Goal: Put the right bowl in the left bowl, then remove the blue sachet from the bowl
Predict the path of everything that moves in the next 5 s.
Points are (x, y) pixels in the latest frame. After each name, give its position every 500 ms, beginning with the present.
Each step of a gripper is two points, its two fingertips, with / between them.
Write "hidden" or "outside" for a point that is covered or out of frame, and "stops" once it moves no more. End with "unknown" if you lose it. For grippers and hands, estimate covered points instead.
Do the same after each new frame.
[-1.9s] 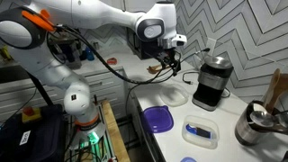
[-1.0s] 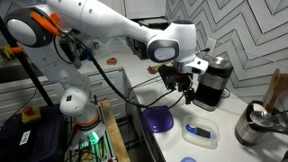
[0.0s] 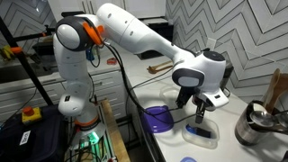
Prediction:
clear plastic bowl: (200, 132) (196, 128) (190, 120) (188, 116) (186, 113) (183, 104) (176, 95) (173, 90) (174, 90) (175, 93) (174, 94)
blue and black sachet: (200, 132) (196, 128) (190, 118) (188, 114) (186, 111) (183, 103) (176, 94) (172, 89) (173, 89) (175, 93) (175, 94)
gripper: (198, 123)/(199, 112) (197, 118)/(198, 116) (194, 110)/(195, 109) (191, 104)/(192, 104) (191, 104)/(192, 103) (188, 96)/(189, 96) (183, 88)/(184, 88) (179, 84)/(179, 84) (180, 85)/(181, 84) (181, 88)/(183, 87) (178, 87)/(185, 83)

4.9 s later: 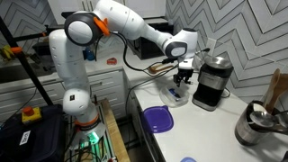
gripper: (179, 87)/(186, 84) (173, 88)/(183, 84) (171, 93)/(181, 89) (173, 94)/(182, 90) (173, 94)/(181, 90) (174, 93)/(182, 89) (175, 90)/(183, 86) (176, 91)/(183, 88) (177, 93)/(183, 90) (178, 94)/(183, 91) (179, 94)/(182, 92)

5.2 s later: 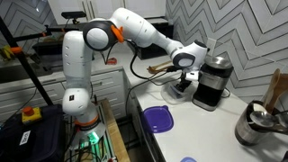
gripper: (179, 94)/(182, 93) (179, 94)/(183, 91) (181, 94)/(181, 94) (179, 93)/(182, 92) (174, 91)/(181, 88) (173, 91)/(181, 87) (173, 92)/(179, 88) (174, 92)/(178, 89) (174, 92)/(180, 88) (176, 92)/(179, 91) (177, 92)/(178, 92)

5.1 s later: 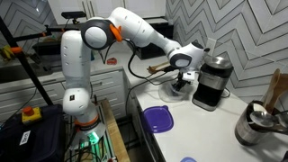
blue and black sachet: (176, 88) (176, 88) (176, 88) (176, 89) (176, 89) (175, 90) (175, 91) (176, 88) (179, 81) (182, 82) (186, 98)
gripper: (177, 92)/(177, 92) (177, 92)/(177, 92) (178, 91)/(178, 90) (176, 93)/(176, 93) (175, 93)/(178, 92) (174, 95)/(177, 93) (175, 94)/(176, 94) (178, 91)/(178, 91) (181, 83)/(182, 83) (184, 82)/(185, 81) (187, 98)/(187, 97)

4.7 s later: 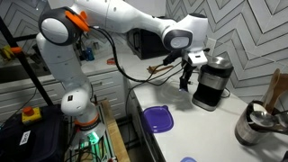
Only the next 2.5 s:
blue and black sachet: (184, 84) (187, 104) (191, 123) (190, 132) (189, 136) (189, 136)
gripper: (185, 86)/(186, 85) (188, 104)/(188, 104) (192, 122)/(192, 121) (194, 122)/(196, 113) (187, 106)/(189, 94) (186, 97)/(188, 87)

